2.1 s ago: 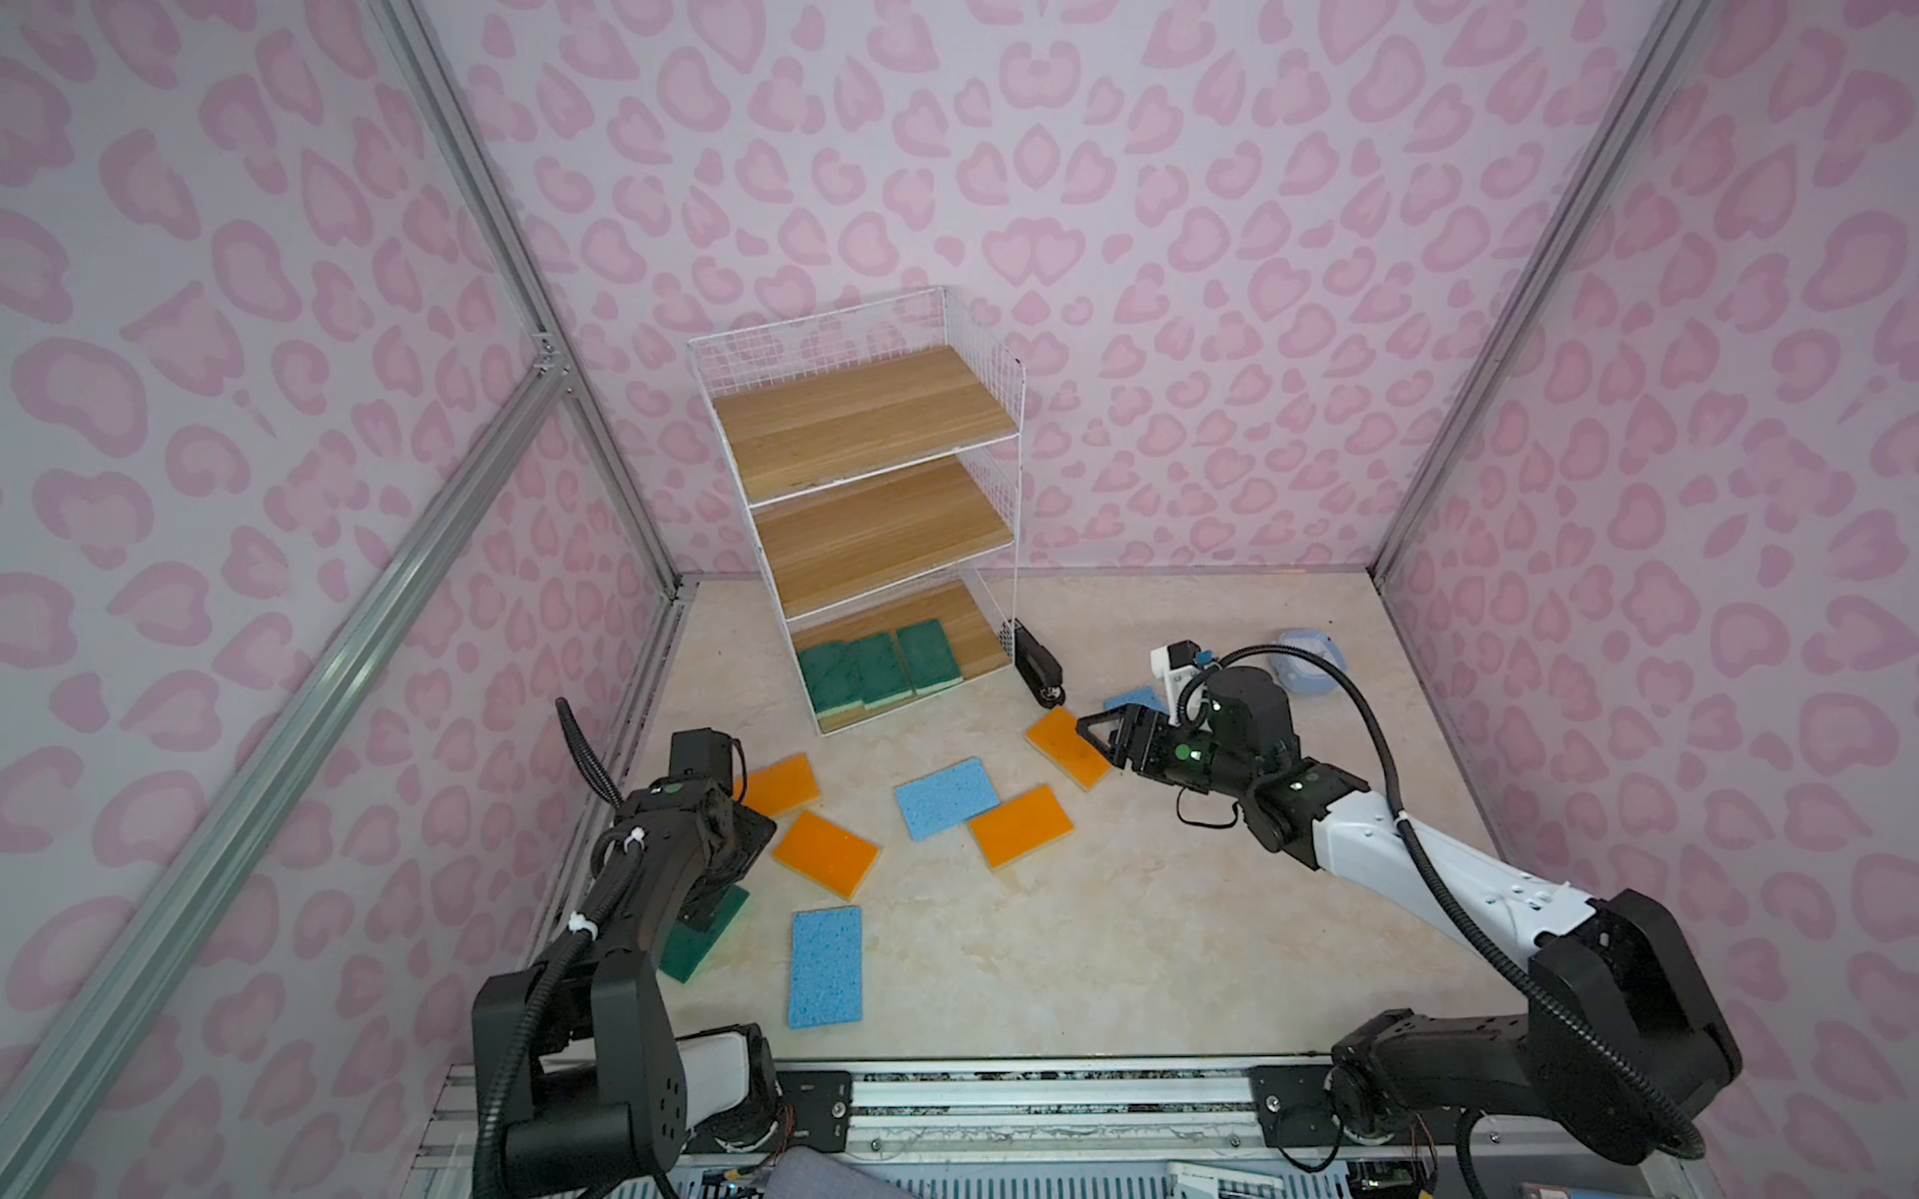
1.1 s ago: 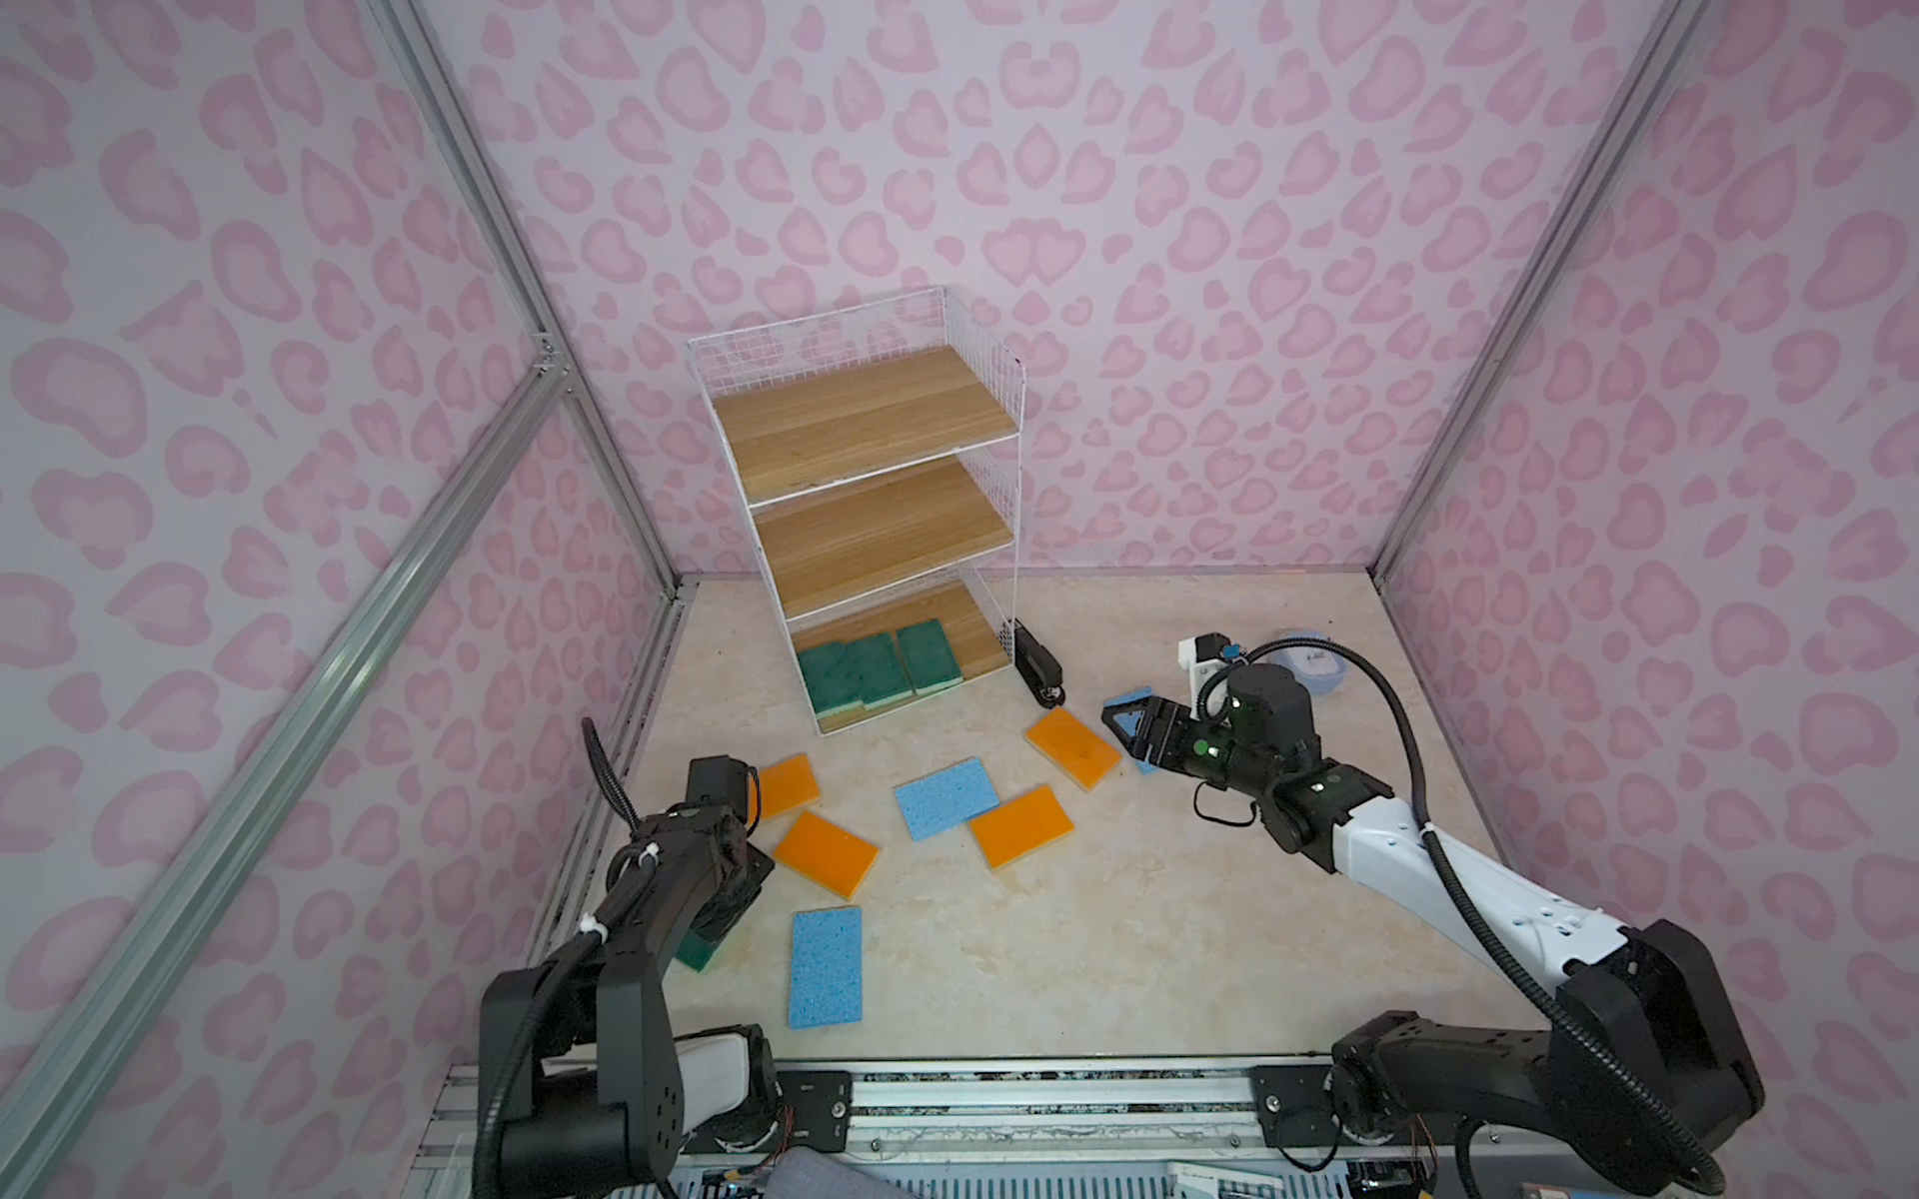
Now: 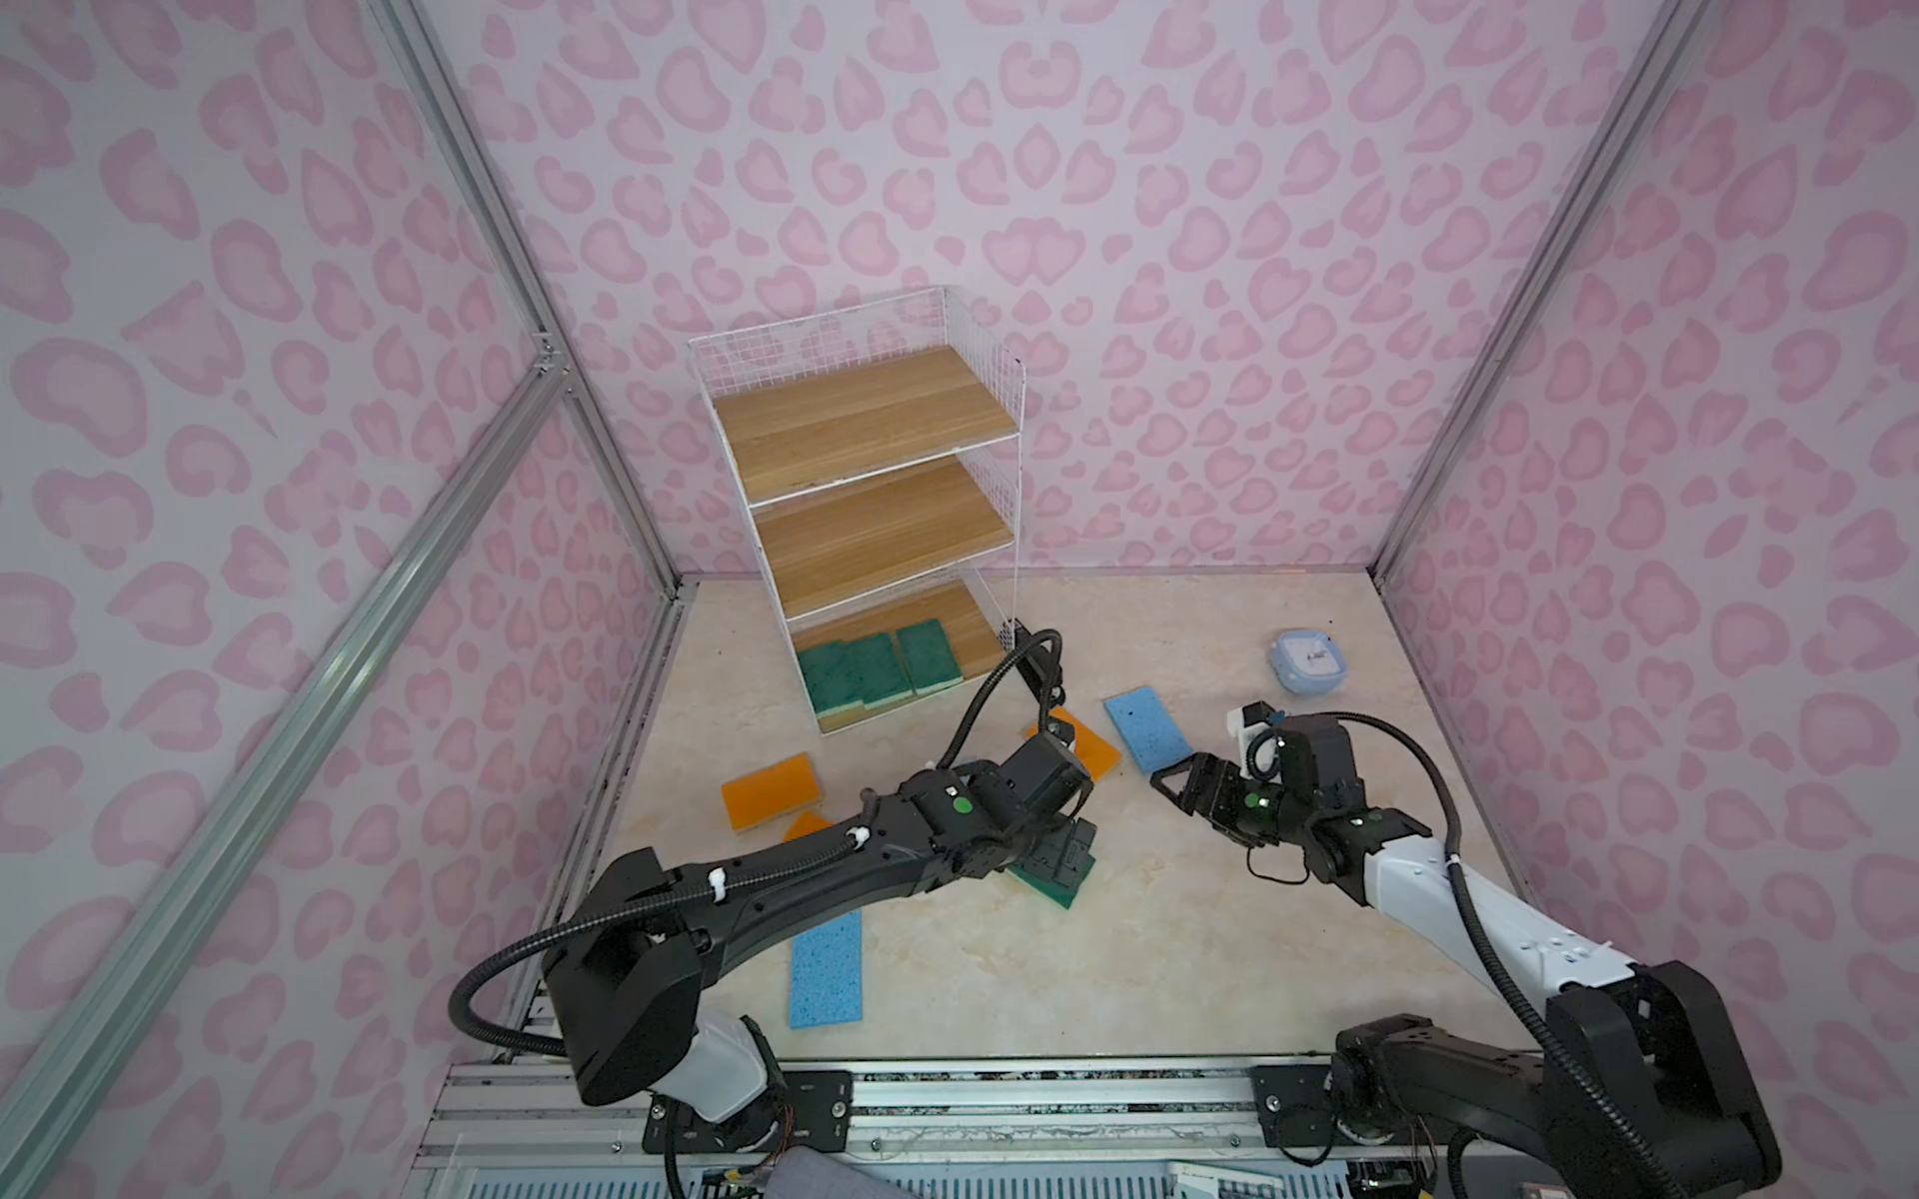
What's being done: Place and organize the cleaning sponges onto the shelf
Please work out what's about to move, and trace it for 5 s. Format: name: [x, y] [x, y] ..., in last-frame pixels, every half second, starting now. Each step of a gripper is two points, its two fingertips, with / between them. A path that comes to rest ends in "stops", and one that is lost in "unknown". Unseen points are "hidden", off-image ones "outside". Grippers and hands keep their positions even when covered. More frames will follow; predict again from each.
green sponge: [1050, 863] [1045, 859] [1040, 857] [1033, 849] [1024, 830] [1019, 728] [1006, 661] [992, 629] [977, 616] [966, 622] [961, 628]
robot's left gripper: [1006, 808]/[1079, 843] [948, 852]/[1010, 858] [931, 853]/[1000, 845] [916, 846]/[984, 834] [891, 854]/[959, 839] [866, 864]/[932, 845] [852, 875]/[918, 855] stops
robot's right gripper: [1152, 779]/[1190, 802] [1099, 835]/[1131, 850] [1072, 858]/[1095, 867] [1071, 854]/[1084, 860] [1075, 834]/[1076, 834] [1076, 741]/[1077, 742] [1045, 677]/[1046, 678] [1031, 648]/[1032, 649] [1005, 638]/[1007, 638] [997, 637]/[999, 638] [988, 644]/[989, 645]

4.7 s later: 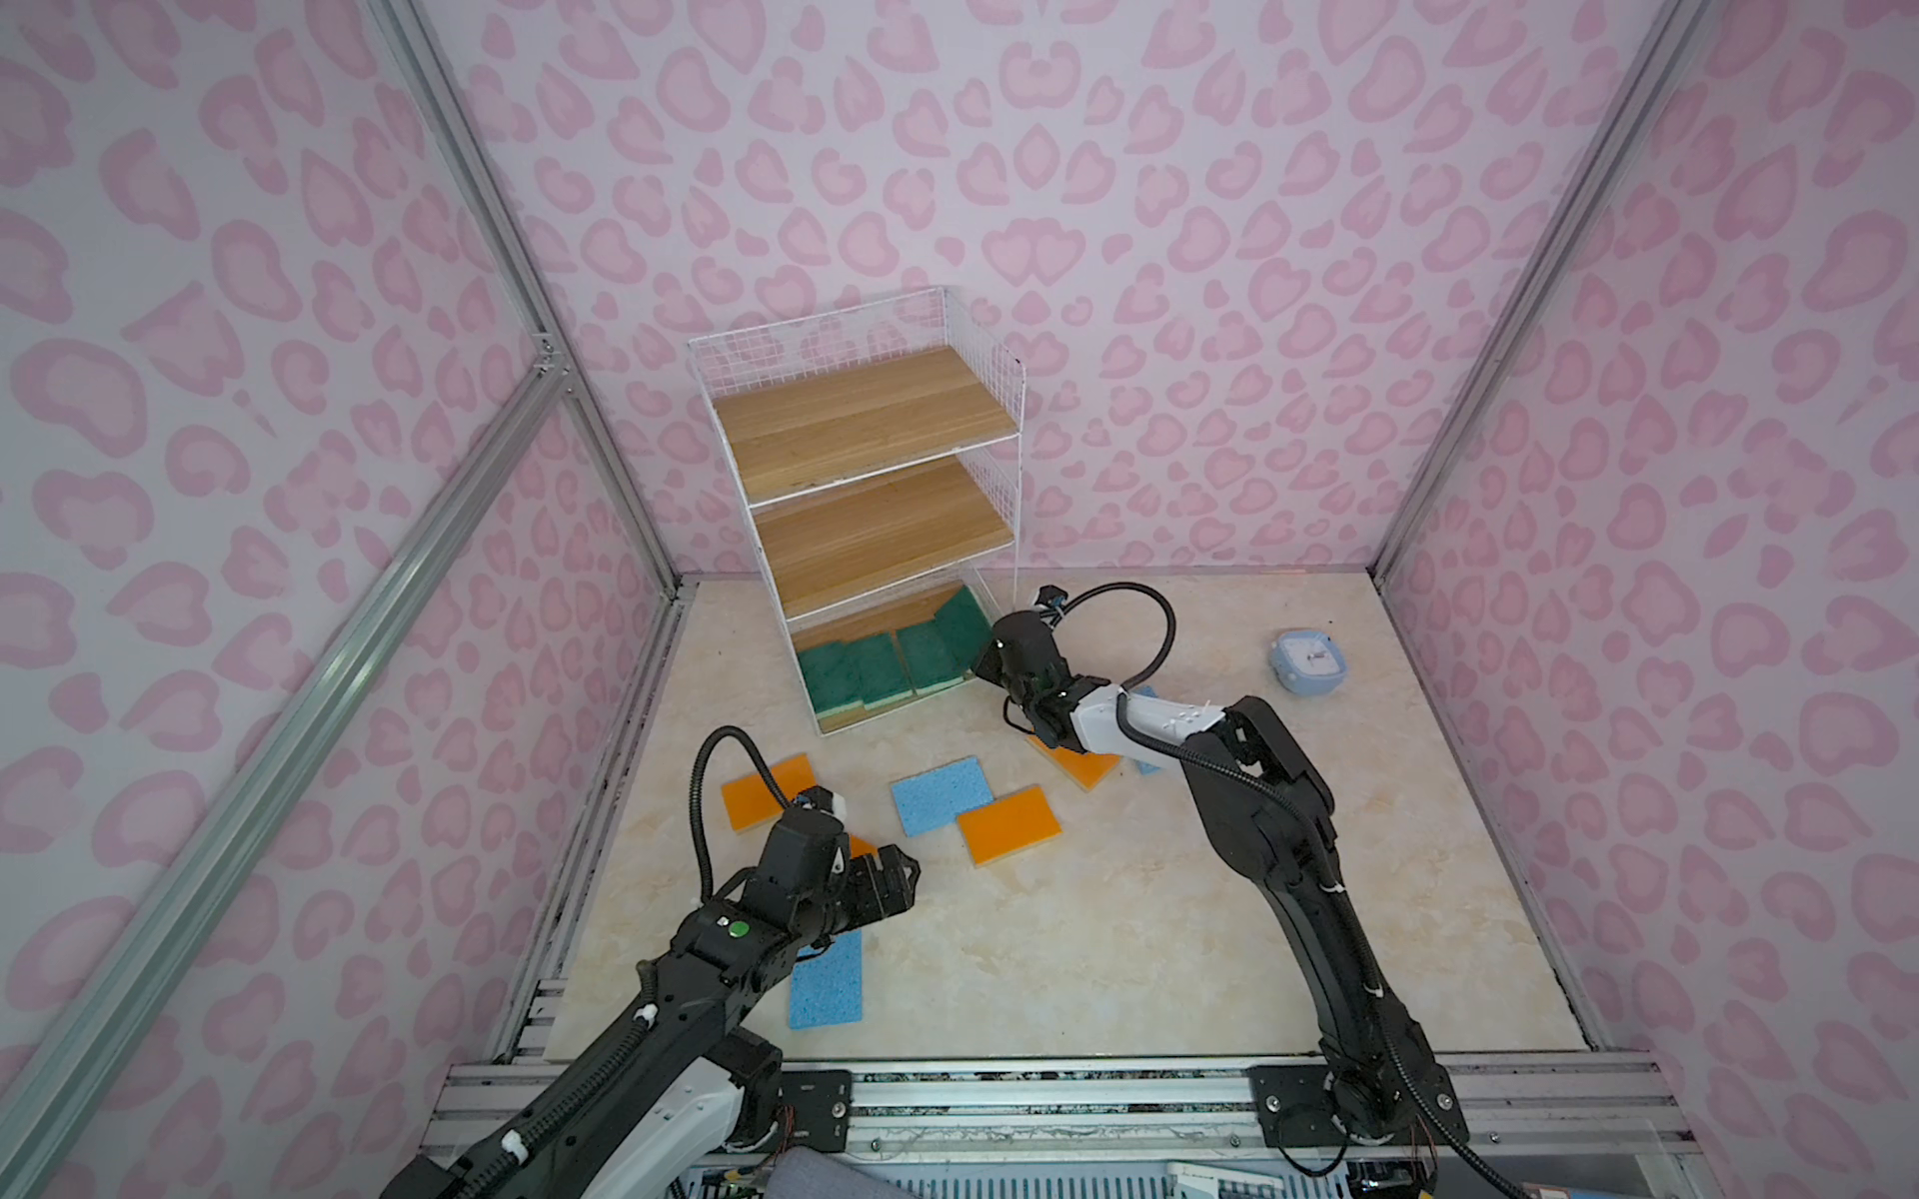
robot's left gripper: [854, 890]/[917, 868] [853, 889]/[916, 868] [853, 889]/[916, 868] [853, 880]/[916, 858] [850, 888]/[908, 866] [877, 869]/[933, 849] [893, 821]/[930, 805] [903, 819]/[926, 809] [911, 802]/[913, 801] [908, 794]/[910, 793] [932, 791]/[934, 791]
robot's right gripper: [995, 641]/[996, 642] [988, 645]/[990, 646] [981, 642]/[999, 651] [977, 644]/[1010, 661] [1007, 672]/[1044, 686] [1092, 731]/[1128, 743] [1126, 758]/[1160, 769] [1123, 764]/[1156, 775] [1120, 761]/[1152, 772] [1117, 752]/[1148, 764] [1088, 744]/[1114, 755]

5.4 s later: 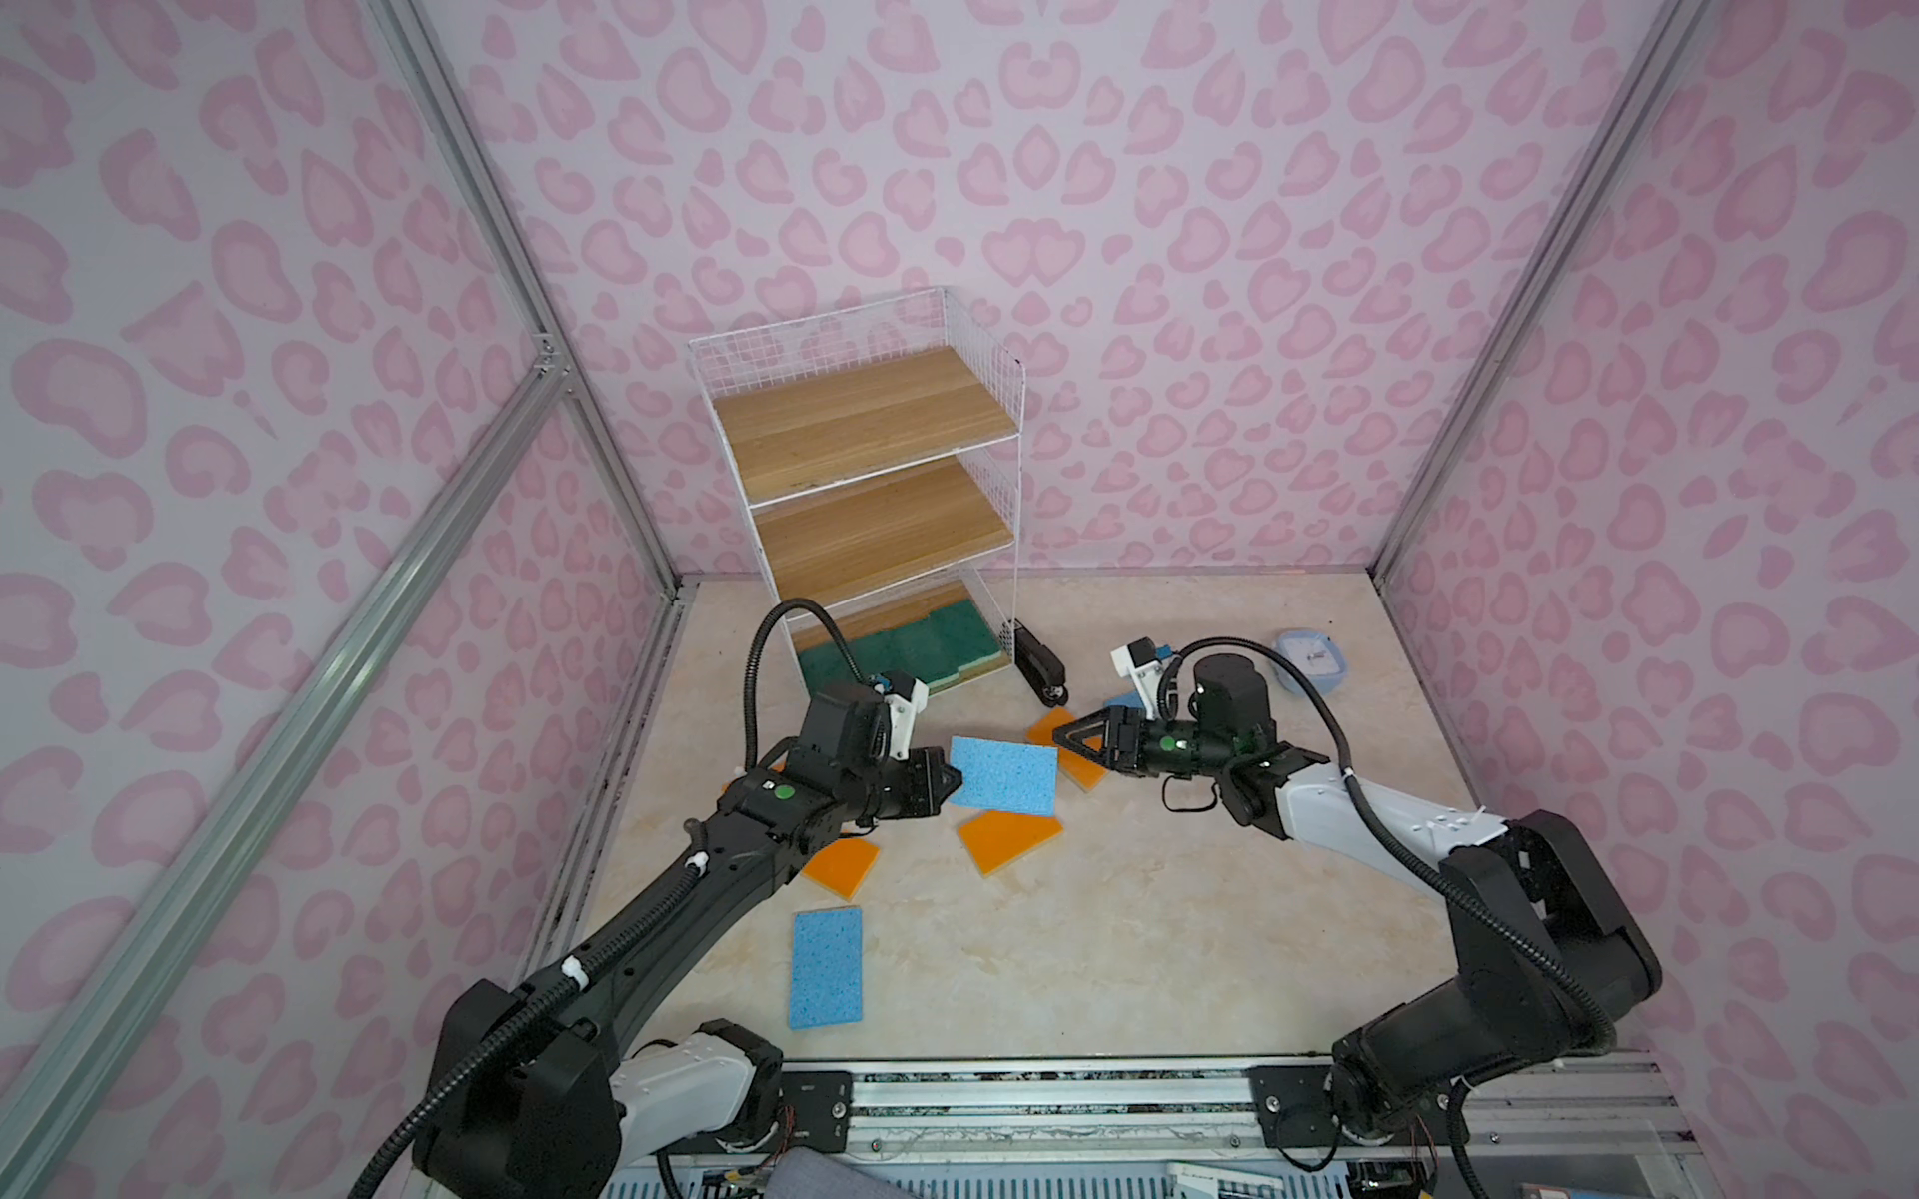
blue sponge: [1002, 776] [1011, 761] [1013, 746] [987, 671] [941, 596] [886, 550] [826, 534] [797, 546] stops
robot's left gripper: [959, 778]/[961, 778] [967, 764]/[969, 763] [909, 759]/[974, 753] [827, 827]/[895, 801] [810, 869]/[877, 839] [814, 876]/[881, 847] [817, 883]/[884, 855] [817, 883]/[884, 856] [817, 884]/[883, 856] [815, 883]/[881, 854] [802, 891]/[873, 855]
robot's right gripper: [1055, 735]/[1070, 741] [1049, 737]/[1051, 738] [1054, 719]/[1054, 719] [1039, 651]/[1039, 652] [991, 581]/[992, 582] [925, 542]/[926, 542] [862, 520]/[863, 521] [829, 542]/[830, 543] [815, 561]/[823, 566] [805, 550]/[842, 572] [843, 565]/[883, 585]

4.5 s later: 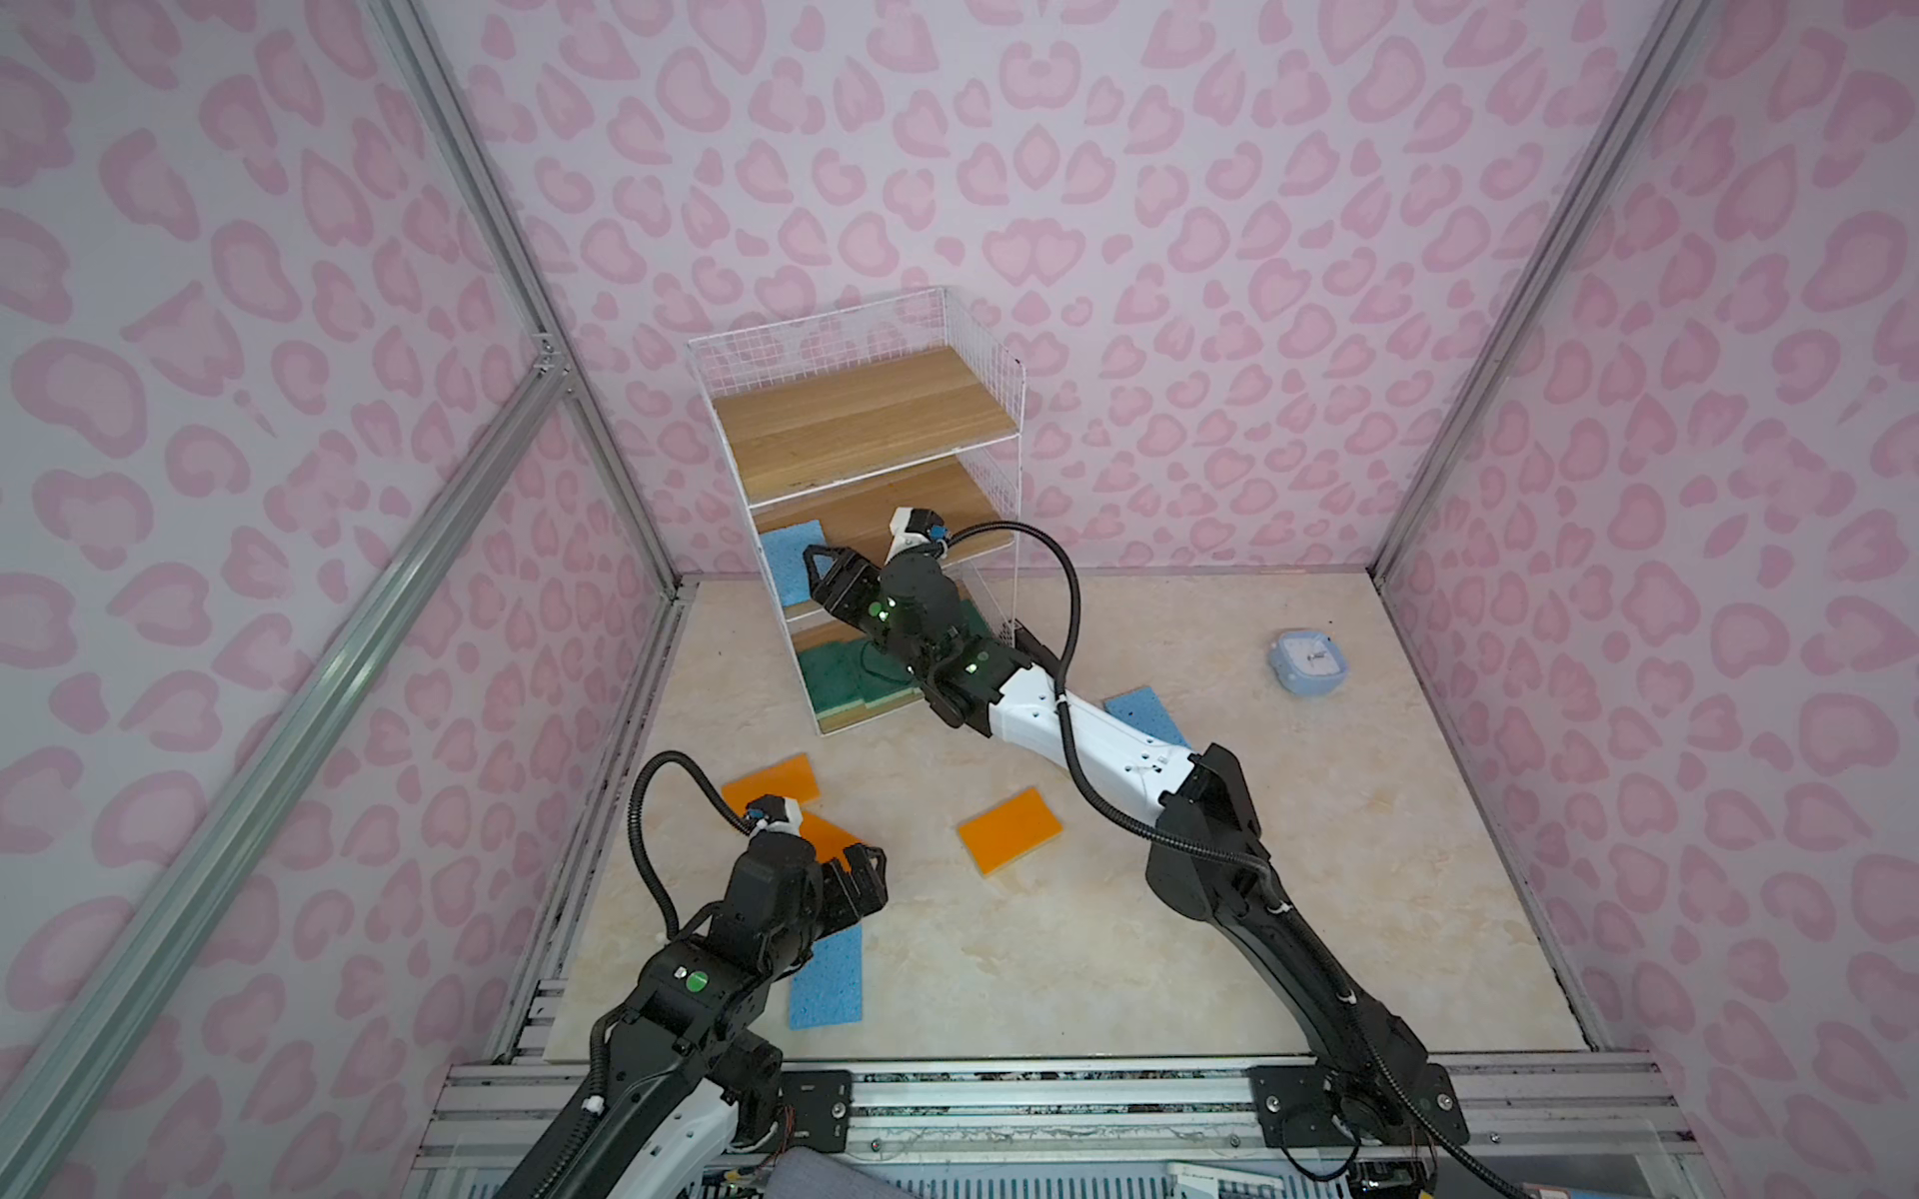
blue sponge: [825, 965] [825, 965] [825, 965] [911, 924] [932, 913] [932, 912] [932, 911] [946, 897] [953, 843] [960, 769] [984, 702]
robot's left gripper: [816, 883]/[881, 855] [803, 887]/[874, 851] [812, 942]/[878, 901] [901, 894]/[971, 865] [958, 806]/[1022, 784] [888, 887]/[918, 879] [881, 935]/[910, 925] [910, 937]/[913, 936] [923, 895]/[925, 894] [937, 800]/[939, 799] [960, 722]/[962, 721]
robot's right gripper: [805, 550]/[840, 572] [837, 563]/[877, 583] [970, 621]/[1006, 637] [1112, 671]/[1145, 688] [1188, 714]/[1223, 734] [1113, 753]/[1151, 764] [1089, 758]/[1127, 767] [1070, 753]/[1110, 760] [1068, 758]/[1107, 765] [1060, 767]/[1096, 769] [1048, 743]/[1070, 748]

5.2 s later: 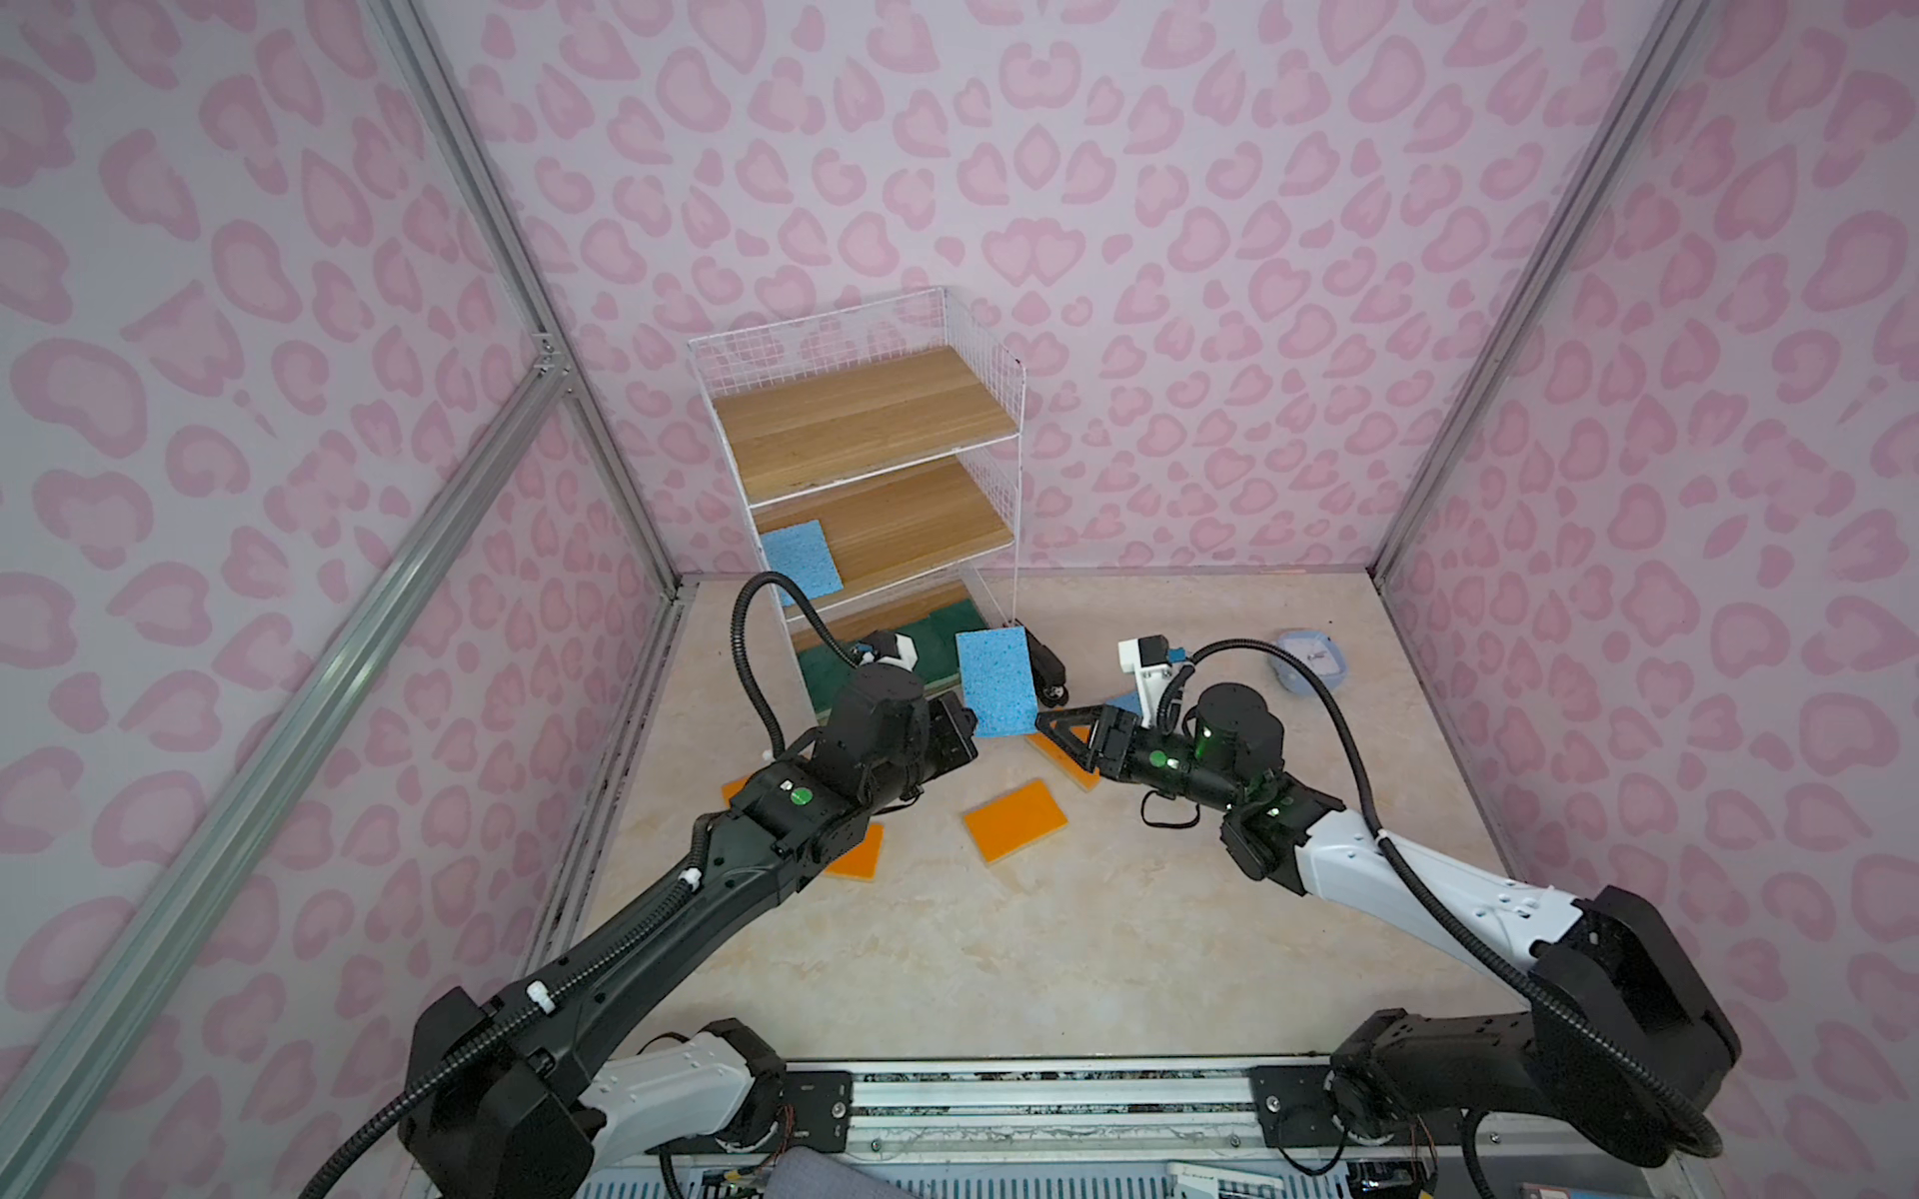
blue sponge: [998, 680] [993, 662] [977, 640] [914, 602] [860, 563] [852, 536] [860, 541] stops
robot's left gripper: [973, 716]/[975, 715] [975, 703]/[977, 703] [905, 733]/[973, 710] [840, 852]/[910, 827] [827, 884]/[896, 858] [823, 891]/[893, 864] [822, 892]/[893, 866] [824, 886]/[894, 860] [819, 885]/[890, 859] [827, 882]/[899, 860] [860, 853]/[931, 835]
robot's right gripper: [1039, 719]/[1056, 724] [1024, 699]/[1026, 701] [1018, 669]/[1018, 670] [960, 611]/[961, 611] [890, 587]/[891, 587] [877, 552]/[877, 552] [875, 545]/[892, 553] [871, 550]/[914, 559] [888, 583]/[944, 580] [1041, 642]/[1076, 644] [1152, 711]/[1189, 723]

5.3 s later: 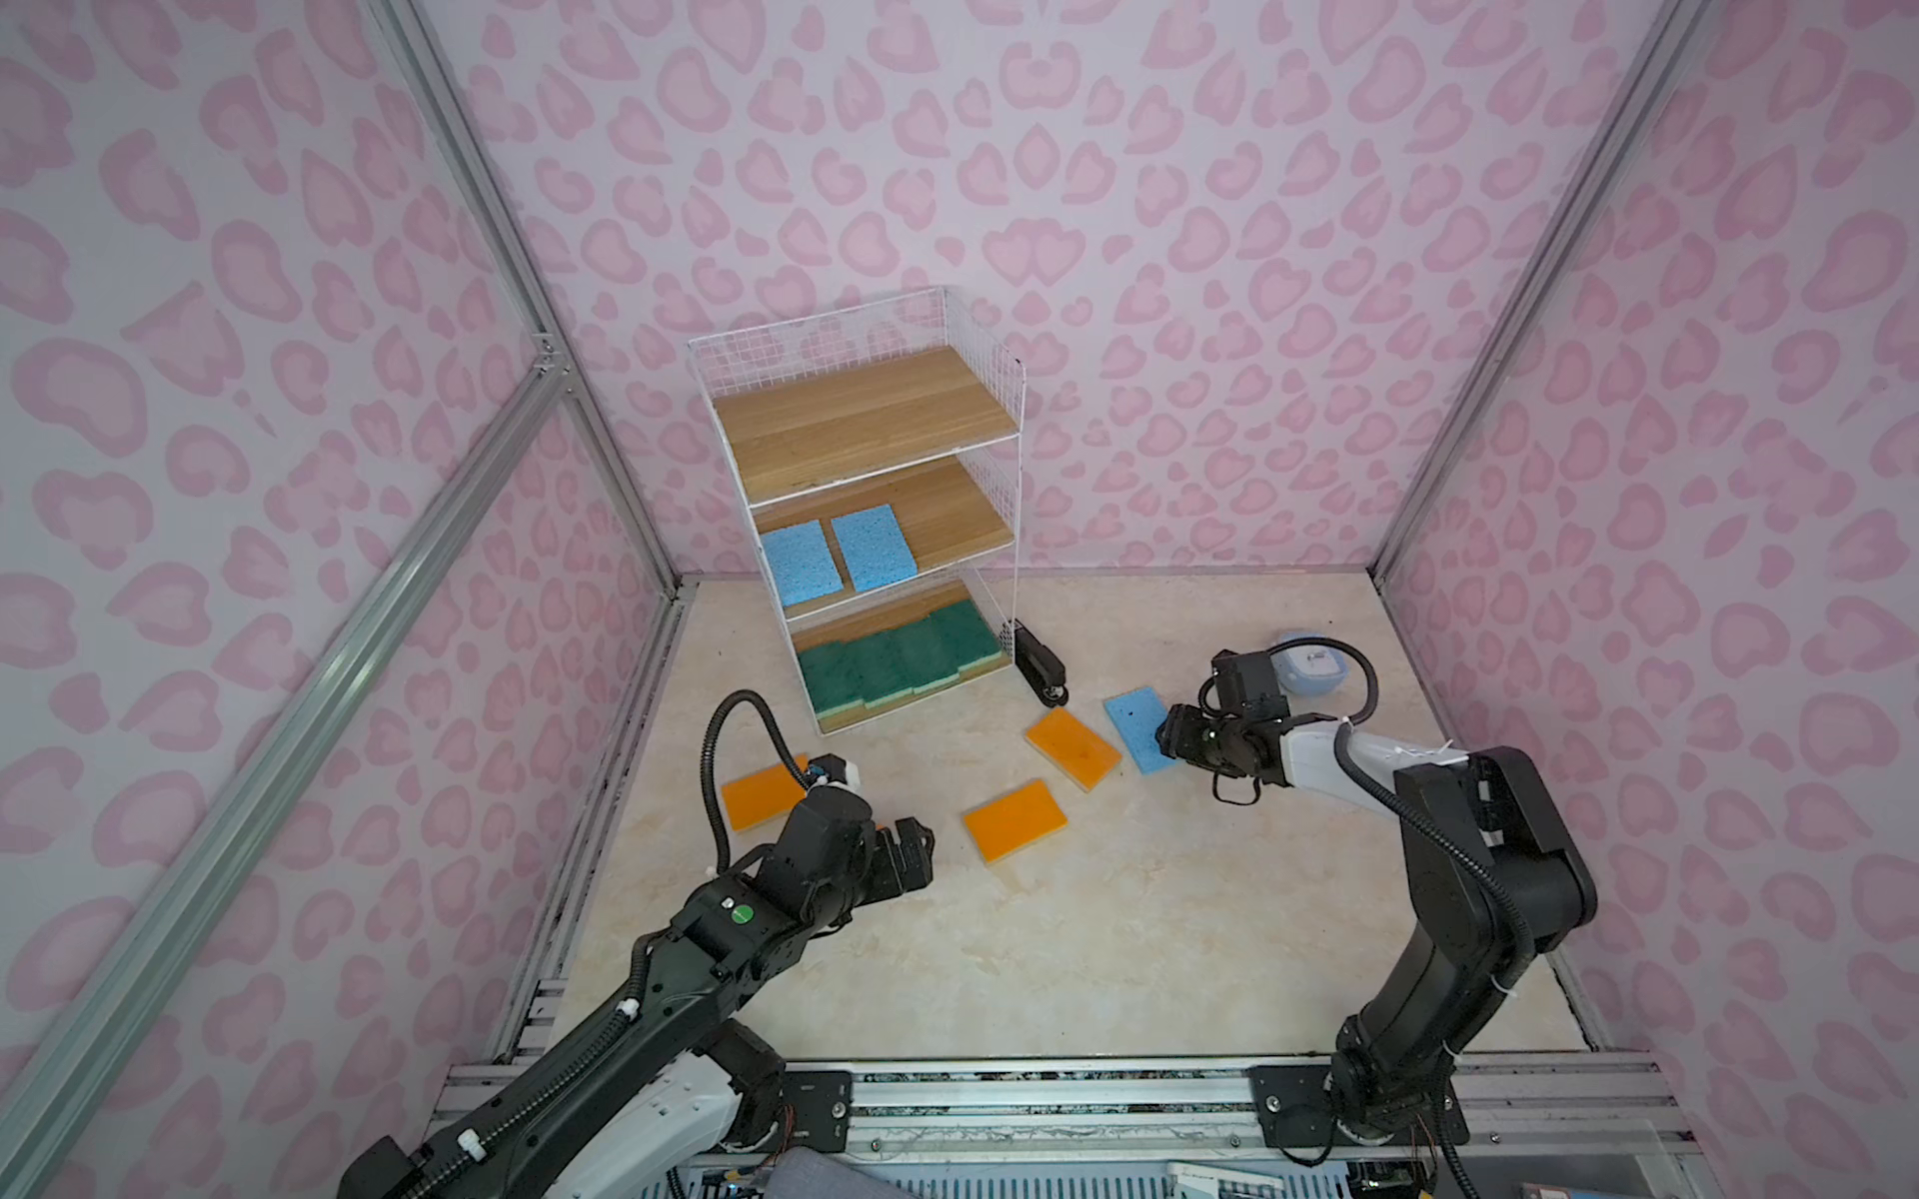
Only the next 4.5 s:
blue sponge: [1145, 728] [1149, 724] [1149, 716] [1103, 682] [1040, 687] [1025, 674] [1010, 621] [1019, 575] [1025, 560] [1028, 552]
robot's left gripper: [861, 855]/[931, 837] [861, 854]/[931, 835] [861, 840]/[932, 821] [932, 796]/[990, 778] [993, 734]/[1039, 722] [1025, 695]/[1027, 695] [1010, 641]/[1012, 640] [1027, 592]/[1029, 590] [1028, 571]/[1030, 570] [991, 601]/[1034, 574]
robot's right gripper: [1158, 735]/[1195, 747] [1168, 742]/[1187, 748] [1184, 731]/[1185, 732] [1140, 695]/[1141, 695] [1087, 698]/[1088, 698] [1069, 699]/[1070, 699] [1072, 674]/[1085, 681] [1051, 622]/[1052, 630] [1053, 588]/[1053, 590] [1059, 579]/[1059, 580]

